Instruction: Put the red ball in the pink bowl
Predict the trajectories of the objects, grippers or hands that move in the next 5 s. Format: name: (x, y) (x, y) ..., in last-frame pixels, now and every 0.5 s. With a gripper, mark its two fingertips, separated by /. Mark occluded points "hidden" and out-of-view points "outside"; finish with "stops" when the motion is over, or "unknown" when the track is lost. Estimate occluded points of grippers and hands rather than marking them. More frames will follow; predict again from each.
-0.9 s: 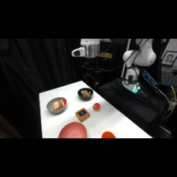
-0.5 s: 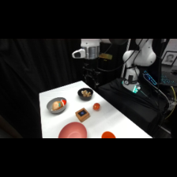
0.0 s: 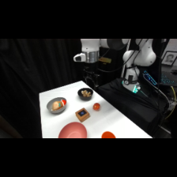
red speckled ball: (97, 107) (97, 107) (97, 107) (97, 107) (97, 107) (97, 107) (97, 107) (97, 107) (96, 106) (96, 105) (96, 101)
gripper: (88, 83)/(96, 89) (89, 86)/(96, 92) (91, 88)/(97, 94) (93, 91)/(99, 96) (95, 94)/(100, 100) (95, 98)/(100, 104) (94, 101)/(99, 107) (94, 102)/(98, 109) (95, 105)/(98, 109) (96, 106)/(96, 107) (96, 101)/(97, 102)

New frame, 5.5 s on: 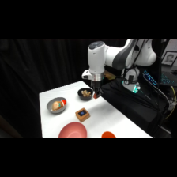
red speckled ball: (97, 95) (91, 95) (86, 98) (81, 106) (76, 115) (74, 125) (75, 132) (75, 135) stops
gripper: (97, 96)/(97, 97) (92, 95)/(92, 96) (86, 98)/(87, 99) (80, 105)/(80, 106) (76, 114)/(77, 116) (75, 124)/(76, 126) (76, 132)/(76, 133) (75, 133)/(76, 137) (72, 128)/(77, 140) (72, 124)/(78, 137) (72, 114)/(78, 127)

